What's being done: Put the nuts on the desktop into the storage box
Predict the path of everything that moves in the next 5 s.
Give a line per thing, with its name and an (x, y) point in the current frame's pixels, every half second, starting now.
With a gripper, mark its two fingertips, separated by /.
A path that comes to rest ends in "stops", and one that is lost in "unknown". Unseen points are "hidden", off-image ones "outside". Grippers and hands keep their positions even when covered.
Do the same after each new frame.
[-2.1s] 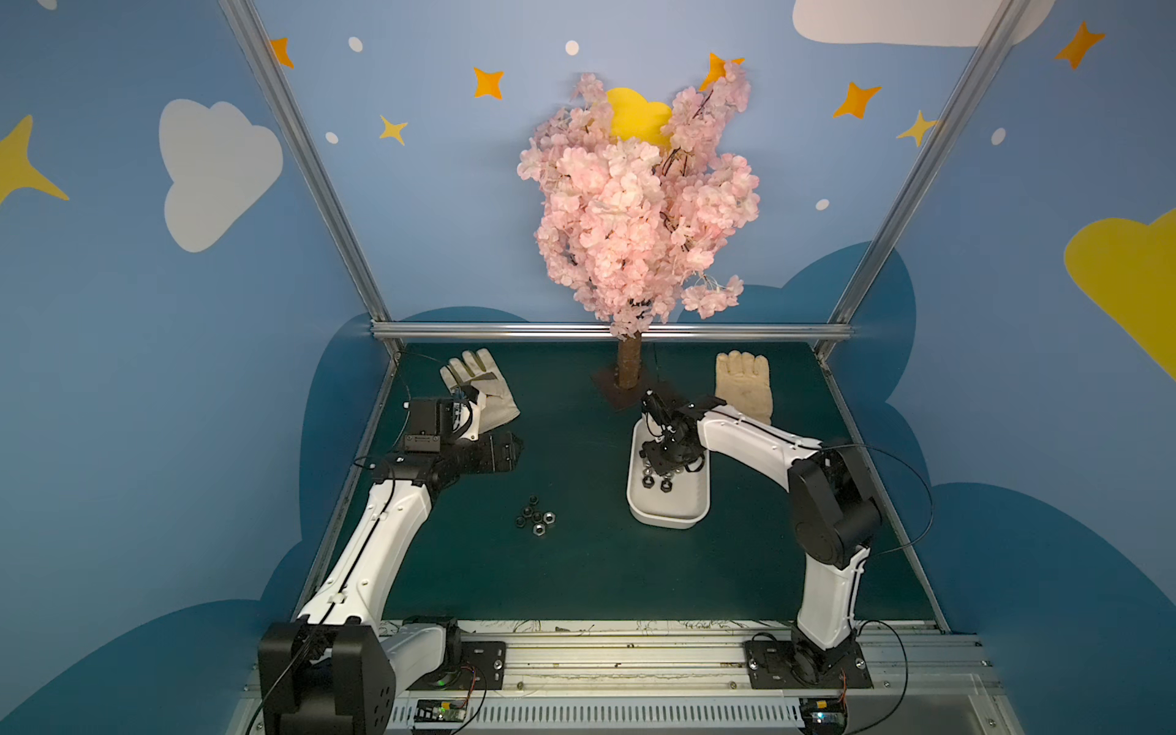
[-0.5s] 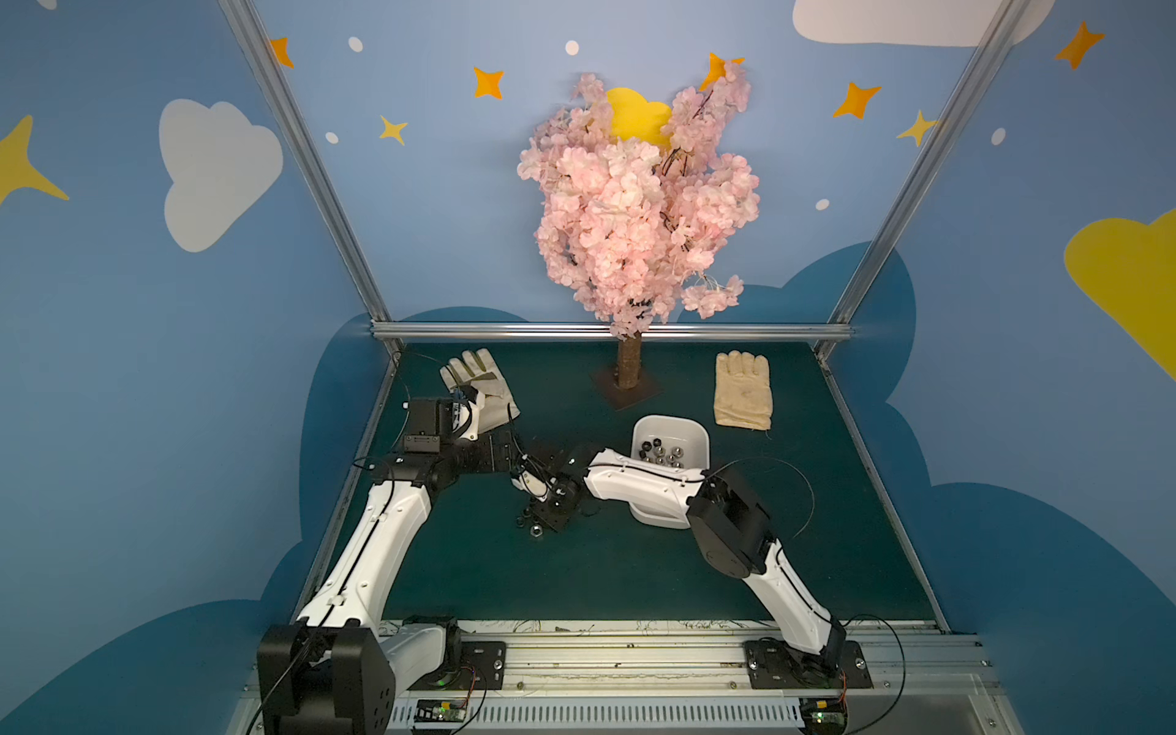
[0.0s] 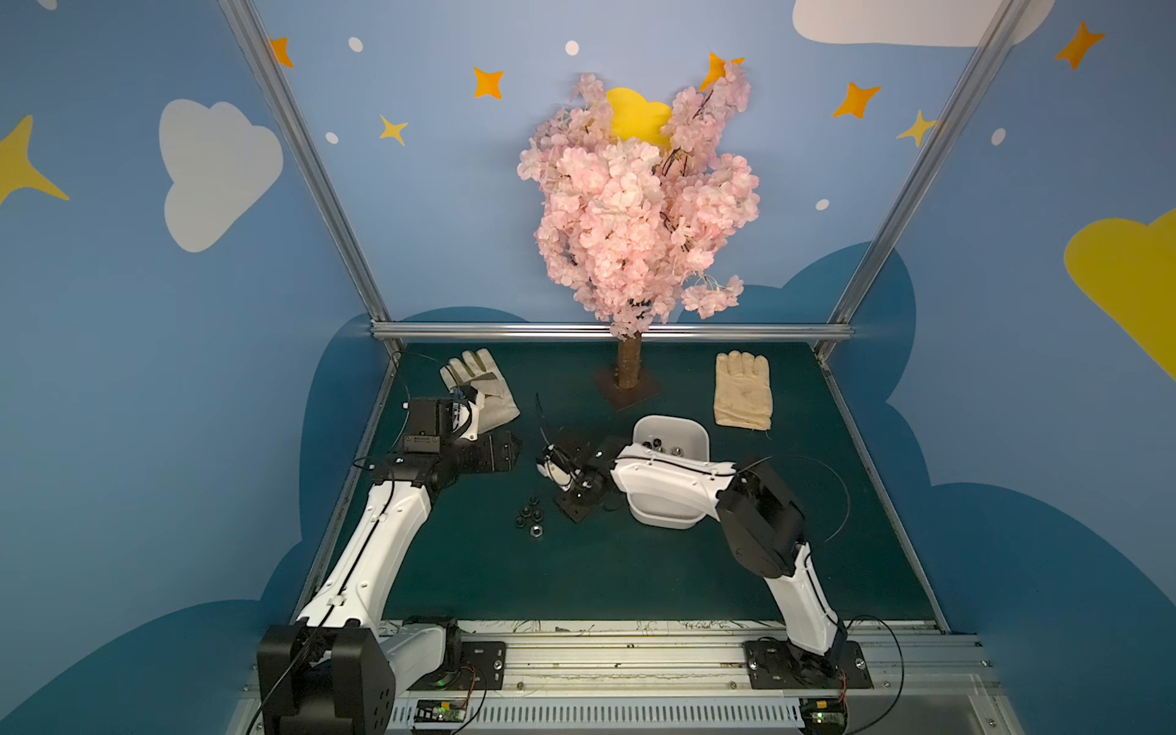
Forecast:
right gripper: (566, 507)/(575, 514) (600, 495)/(610, 502) (634, 483)/(644, 489) (655, 476)/(666, 481) (656, 475)/(668, 482) (645, 462)/(657, 471) (589, 489)/(601, 499) (533, 526)/(546, 537) (532, 526)/(542, 535) (566, 497)/(575, 505) (625, 457)/(634, 463)

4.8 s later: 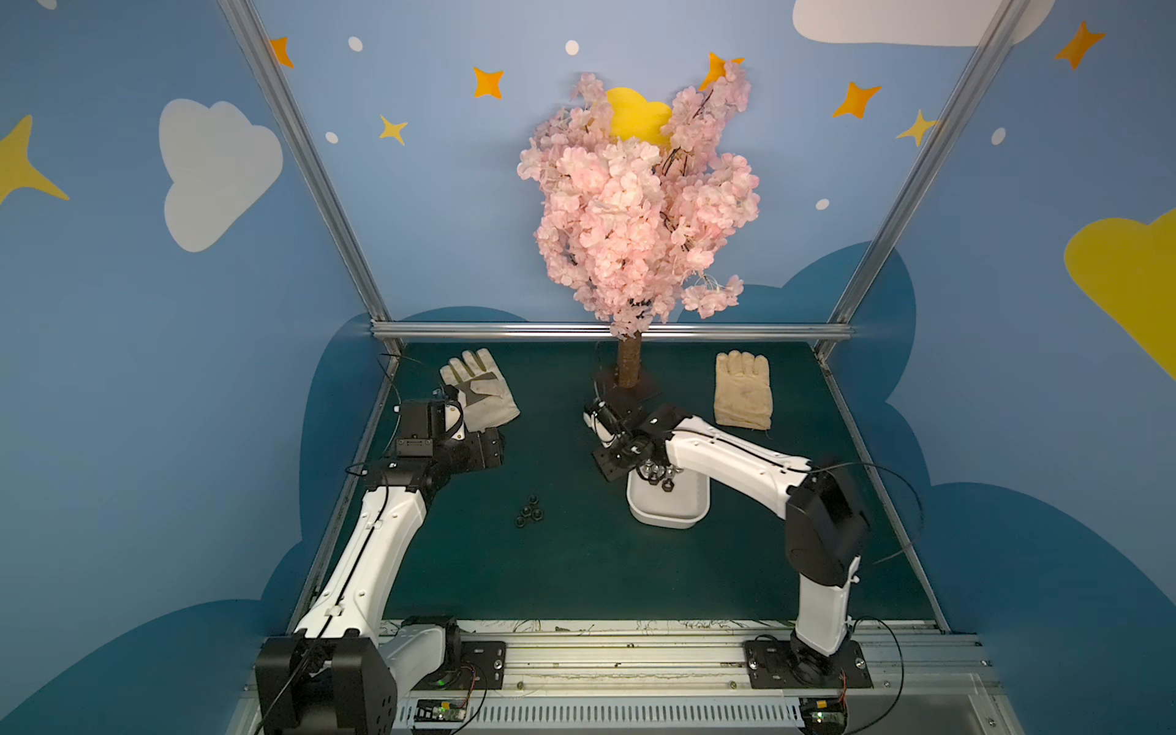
right gripper: (605, 465)/(614, 472) (665, 441)/(676, 445) (652, 465)/(663, 470) (647, 482)/(659, 490) (639, 465)/(650, 472) (630, 474)/(641, 482) (626, 469)/(637, 478) (586, 491)/(597, 501) (541, 520)/(552, 531) (532, 514)/(543, 525) (554, 502)/(563, 510)

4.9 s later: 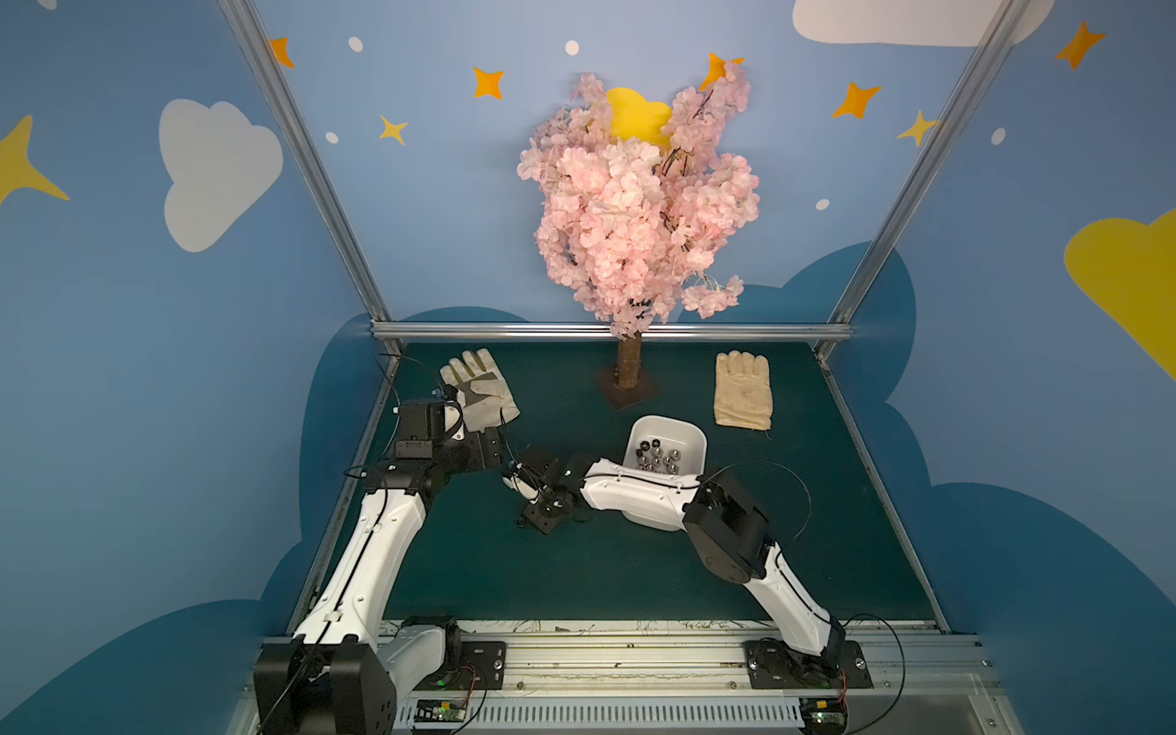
right gripper: (531, 514)/(540, 524) (617, 467)/(627, 474) (622, 469)/(632, 477) (626, 472)/(637, 479) (628, 469)/(639, 477) (618, 469)/(629, 479) (564, 490)/(575, 501) (539, 498)/(550, 510) (528, 501)/(539, 512) (526, 500)/(536, 510) (545, 490)/(554, 499)

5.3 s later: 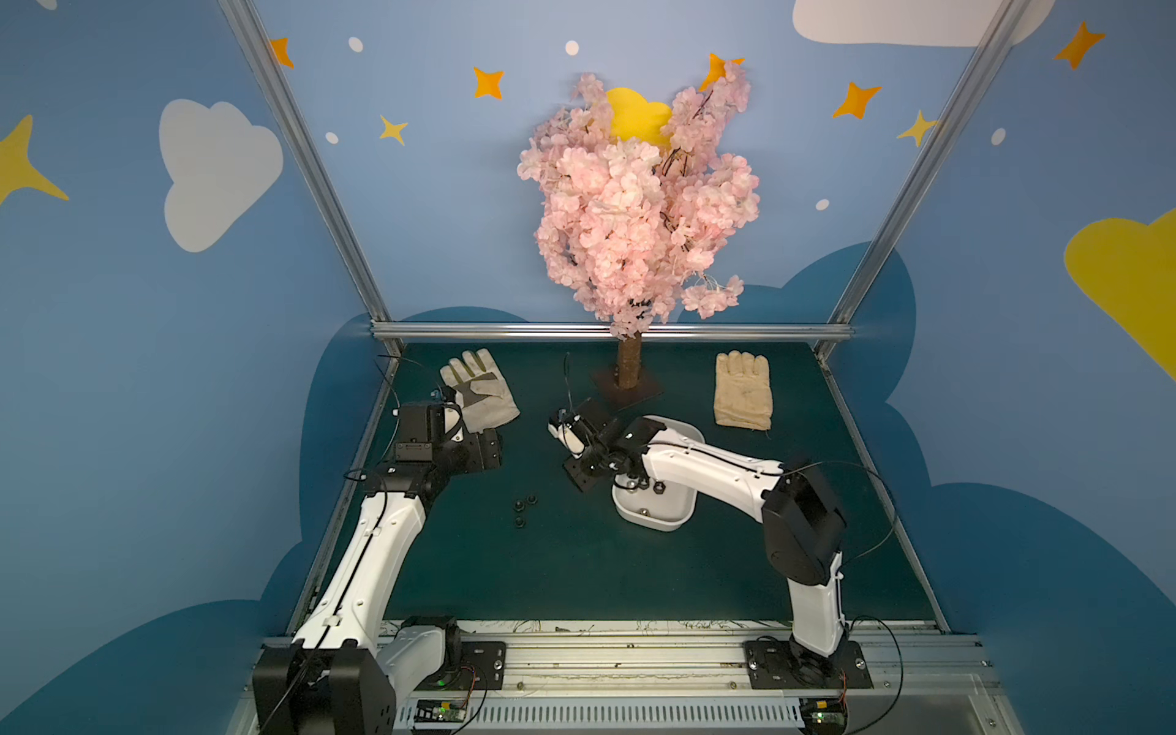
black nut: (531, 502) (531, 502) hidden hidden hidden hidden hidden (656, 443) hidden hidden (656, 443)
right gripper: (573, 476)/(582, 485) (544, 500)/(555, 511) (536, 499)/(546, 509) (527, 498)/(536, 507) (593, 462)/(603, 469) (646, 444)/(657, 449) (664, 445)/(676, 450) (641, 445)/(654, 451) (595, 459)/(607, 468) (548, 481)/(560, 492) (525, 498)/(536, 509)

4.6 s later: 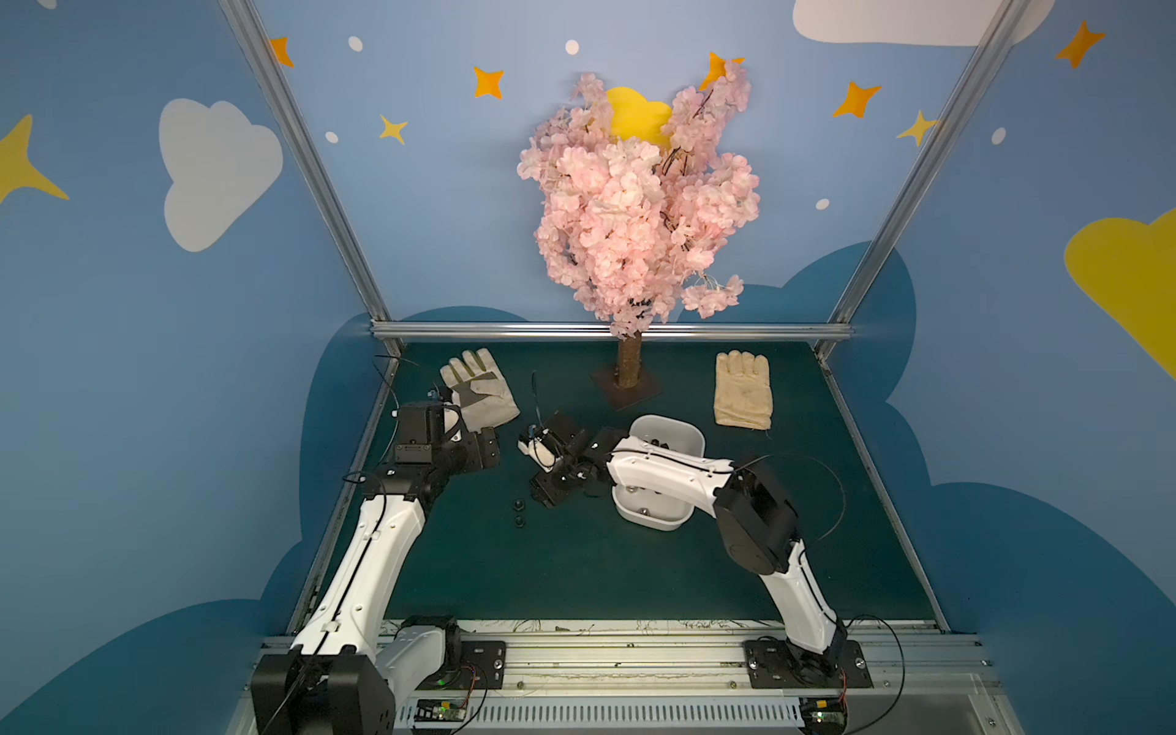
black nut: (518, 505) hidden hidden hidden hidden hidden hidden hidden (674, 445) stops
right gripper: (538, 491)/(549, 502) (521, 500)/(532, 511) (518, 503)/(527, 513) (555, 489)/(564, 498) (646, 433)/(657, 438) (658, 439)/(669, 443) (645, 451)/(656, 456) (595, 472)/(606, 479) (545, 492)/(556, 502) (520, 515)/(531, 526) (515, 519)/(525, 528)

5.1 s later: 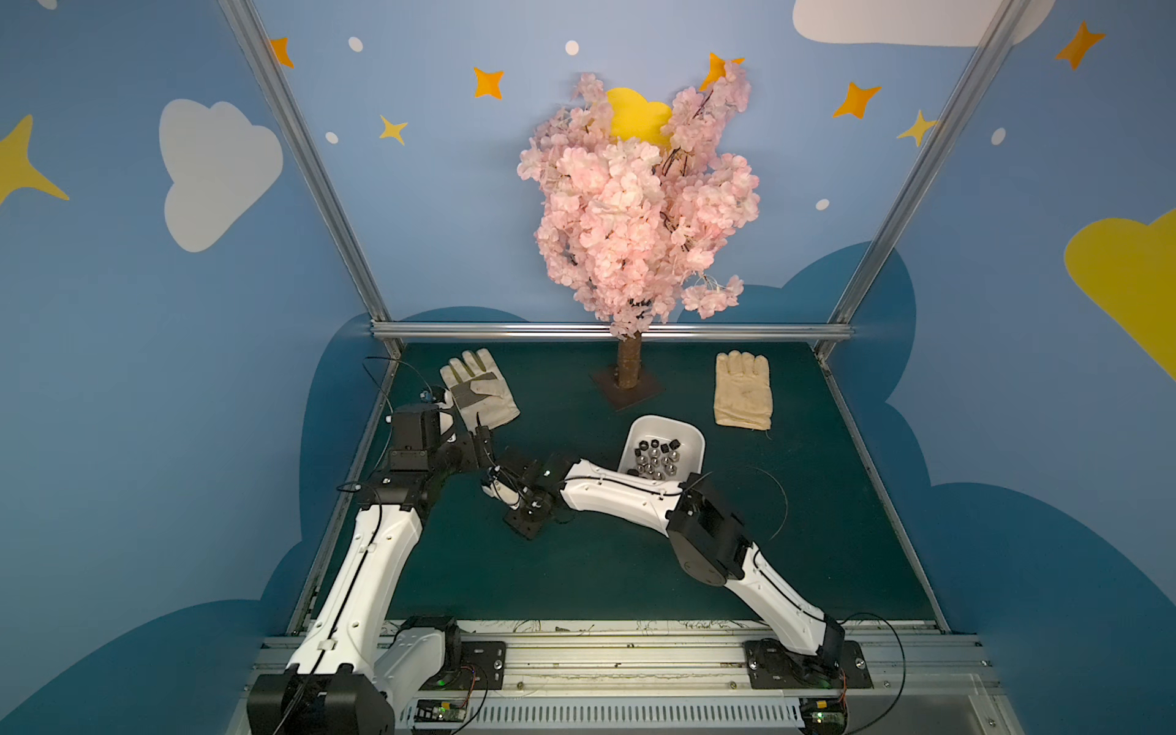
left gripper: (493, 437)/(491, 450) (493, 437)/(491, 450) (493, 437)/(491, 450) (493, 437)/(491, 450) (493, 437)/(491, 450) (493, 437)/(491, 450) (493, 436)/(491, 449) (489, 442)/(489, 455) (493, 451)/(493, 464) (502, 468)/(502, 481) (503, 463)/(503, 476)
right gripper: (514, 518)/(524, 527) (520, 520)/(529, 529) (621, 429)/(632, 435) (667, 453)/(678, 459) (665, 469)/(676, 475) (663, 476)/(674, 482) (663, 452)/(671, 462) (719, 409)/(720, 423) (745, 424)/(745, 438) (753, 455)/(752, 469) (748, 467)/(748, 480)

